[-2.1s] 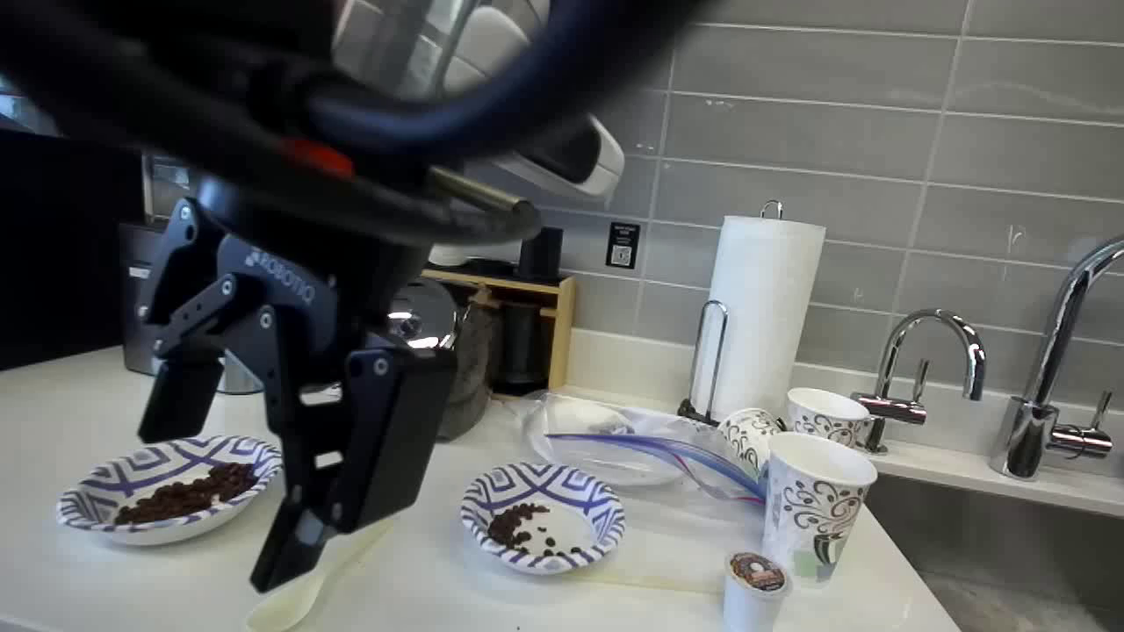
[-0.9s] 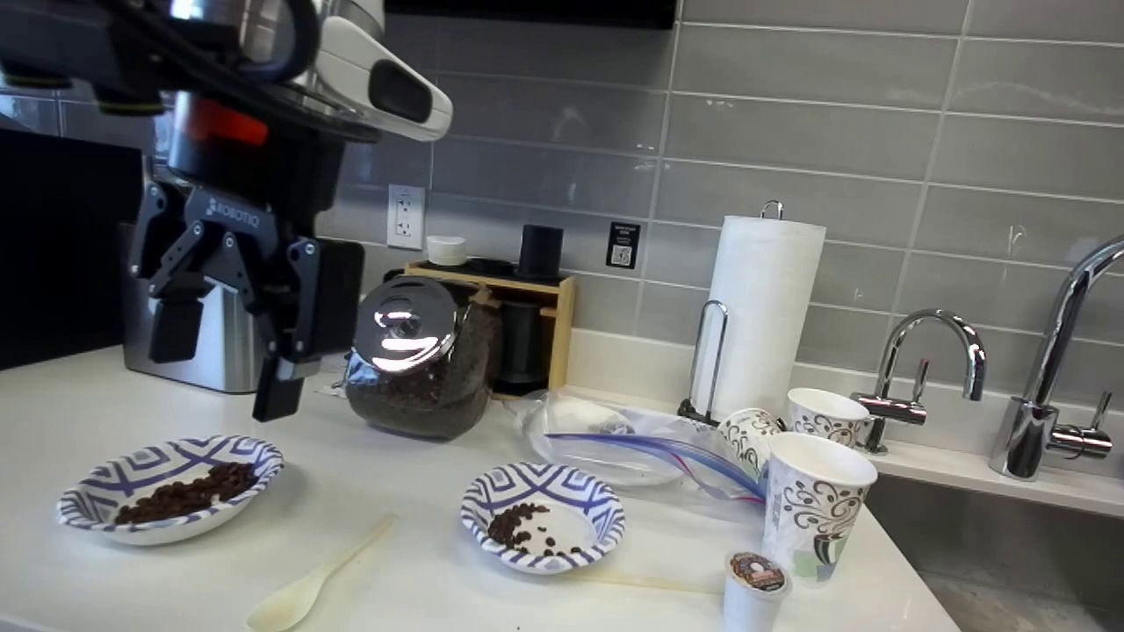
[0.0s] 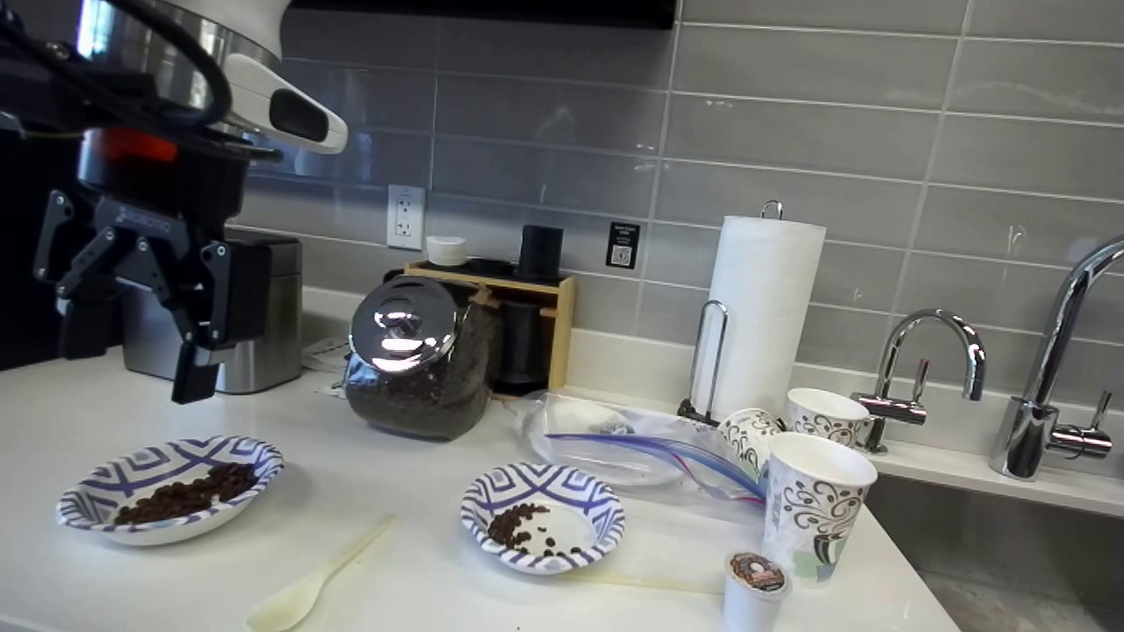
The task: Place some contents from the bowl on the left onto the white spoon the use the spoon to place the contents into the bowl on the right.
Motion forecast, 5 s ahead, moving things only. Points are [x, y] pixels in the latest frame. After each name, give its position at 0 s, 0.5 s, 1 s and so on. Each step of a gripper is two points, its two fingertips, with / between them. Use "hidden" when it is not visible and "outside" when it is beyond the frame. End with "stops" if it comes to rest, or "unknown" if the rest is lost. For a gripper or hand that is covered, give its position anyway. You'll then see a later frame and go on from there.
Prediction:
gripper: [192, 400]/[87, 361] [219, 392]/[119, 363] [215, 416]/[115, 393] [224, 443]/[123, 425] [232, 463]/[130, 451] [238, 472]/[137, 461] [242, 472]/[142, 462] [246, 477]/[146, 469] [250, 480]/[152, 474] [253, 482]/[158, 477] [245, 487]/[177, 484]

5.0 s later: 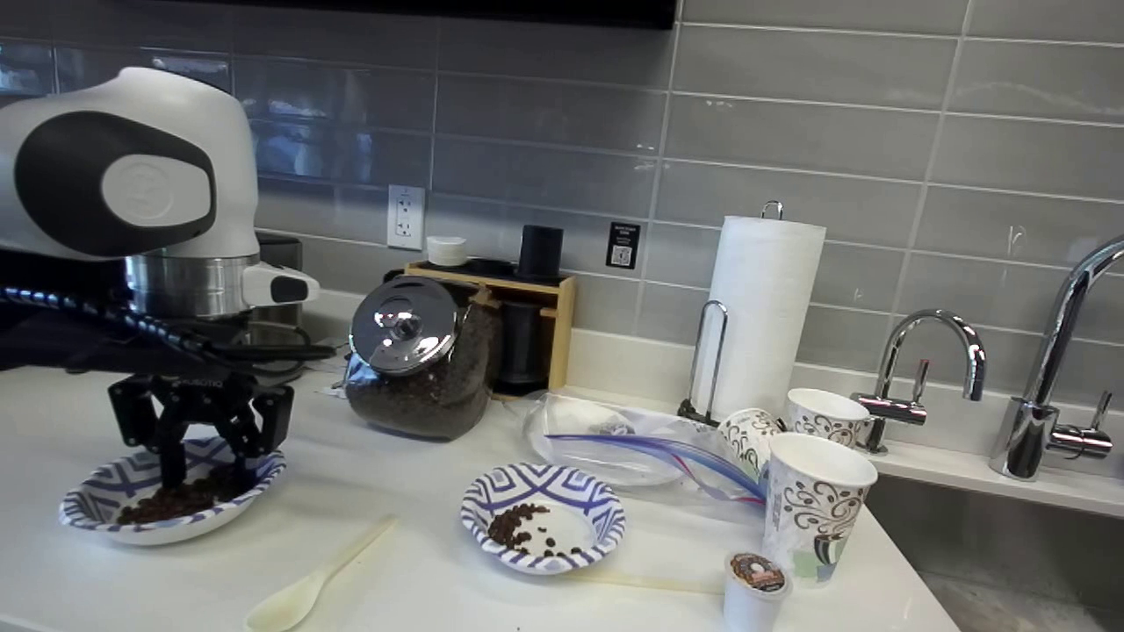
small portion of coffee beans: [213, 486] [213, 486] [213, 486] [213, 486] [219, 474] [220, 457] [205, 459] [207, 488] [205, 537] hidden hidden
gripper: [245, 487]/[177, 484] [240, 489]/[185, 487] [226, 488]/[207, 488] [223, 488]/[212, 487] [230, 479]/[219, 478] [233, 455]/[222, 454] [204, 459]/[192, 457] [228, 484]/[215, 482] [220, 550]/[207, 547] [250, 579]/[238, 576] [263, 590]/[251, 587]

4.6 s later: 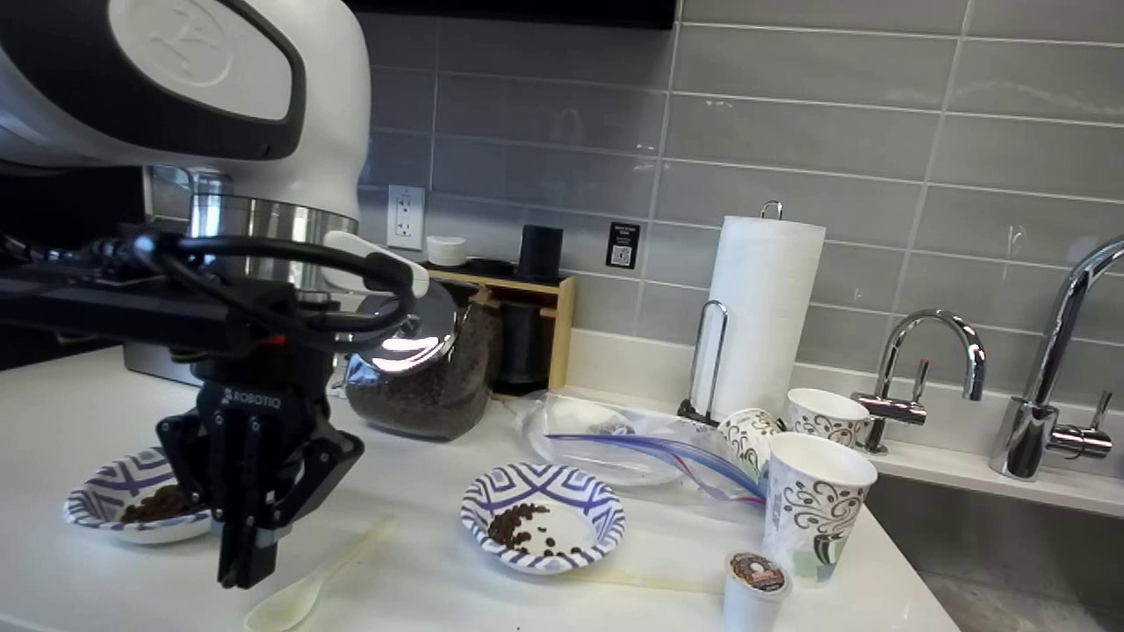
gripper: [256, 581]/[243, 578] [264, 593]/[252, 591] [273, 600]/[261, 598] [288, 594]/[276, 592] [289, 600]/[277, 598] [293, 596]/[282, 594] [293, 597]/[281, 594] [293, 597]/[281, 594] [313, 597]/[263, 588] [294, 588]/[293, 588] [308, 583]/[290, 580]

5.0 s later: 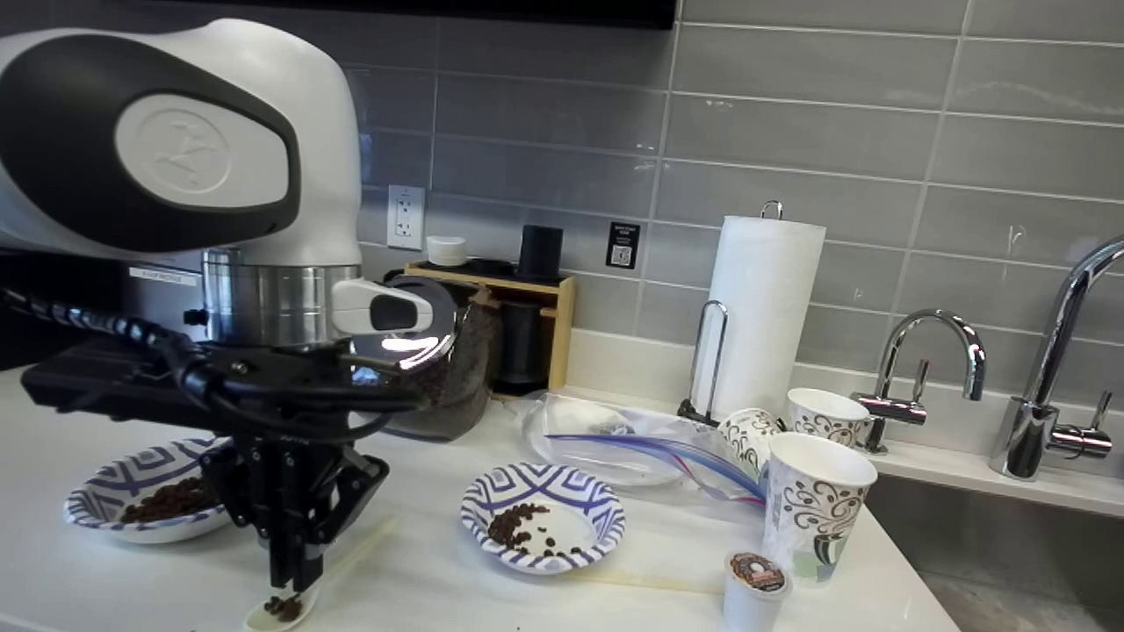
gripper: [308, 583]/[290, 580] [357, 551]/[281, 539] [384, 534]/[285, 518] [391, 532]/[294, 516] [393, 540]/[303, 518] [390, 548]/[307, 524] [385, 550]/[312, 529] [374, 561]/[312, 543] [366, 564]/[320, 550] [359, 563]/[331, 555] [353, 559]/[341, 555]

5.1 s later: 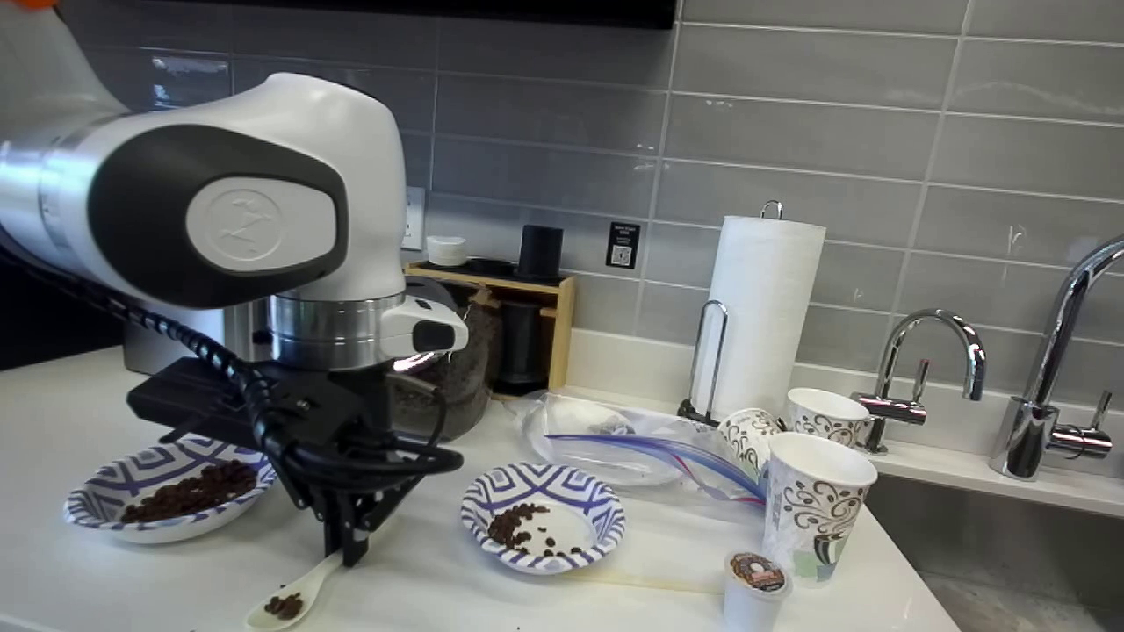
white plastic spoon: [314, 578] [314, 576] [314, 580] [319, 570] [349, 545] [386, 518] [431, 502] [450, 500] [500, 491] [558, 462] [588, 431]
small portion of coffee beans: [283, 607] [283, 606] [283, 609] [286, 596] [317, 570] [356, 541] [401, 523] [420, 519] [468, 510] [531, 485] [561, 457]
gripper: [354, 559]/[341, 555] [353, 558]/[340, 554] [352, 562]/[339, 558] [356, 556]/[343, 551] [381, 531]/[368, 526] [424, 505]/[411, 500] [479, 489]/[466, 483] [489, 487]/[476, 481] [540, 487]/[529, 480] [601, 461]/[591, 454] [627, 418]/[618, 411]

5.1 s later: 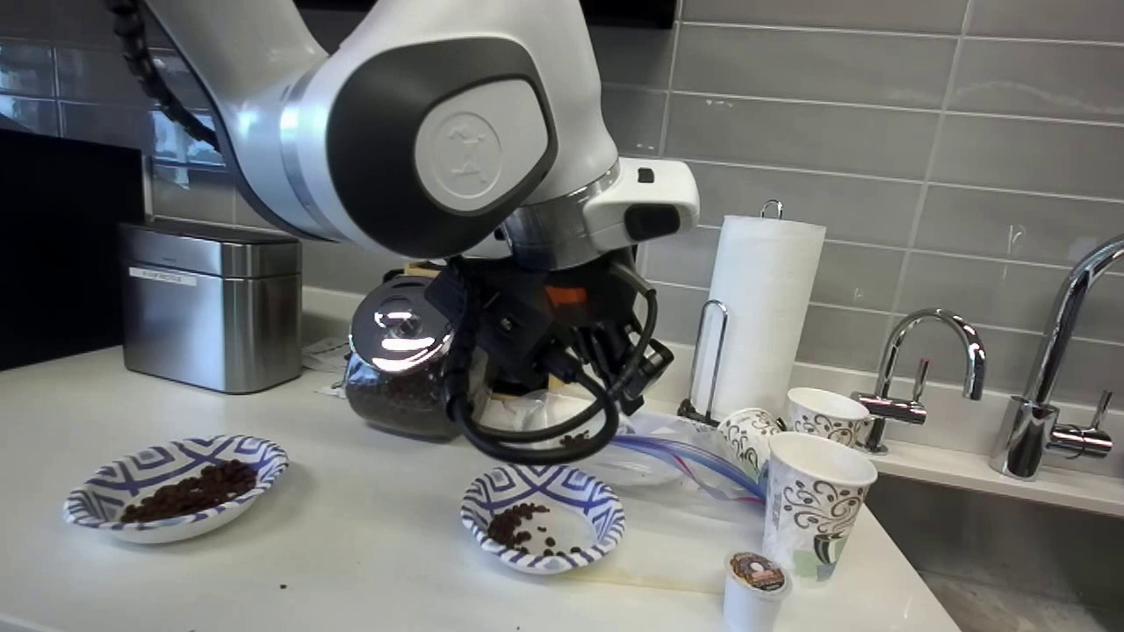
white plastic spoon: [592, 423] [598, 407] [598, 391] [596, 376] [598, 354] [604, 327] [610, 300] [621, 253] [646, 173] [649, 160] [606, 258]
small portion of coffee beans: [565, 449] [572, 440] [567, 431] [561, 423] [555, 440] [548, 479] [541, 518] [540, 533] stops
gripper: [631, 409]/[622, 403] [634, 394]/[625, 388] [630, 382]/[620, 376] [630, 364]/[620, 359] [619, 352]/[610, 347] [627, 330]/[617, 325] [627, 287]/[616, 284] [621, 251]/[610, 250] [661, 129]/[649, 131] [661, 125]/[650, 127] [608, 276]/[598, 274]

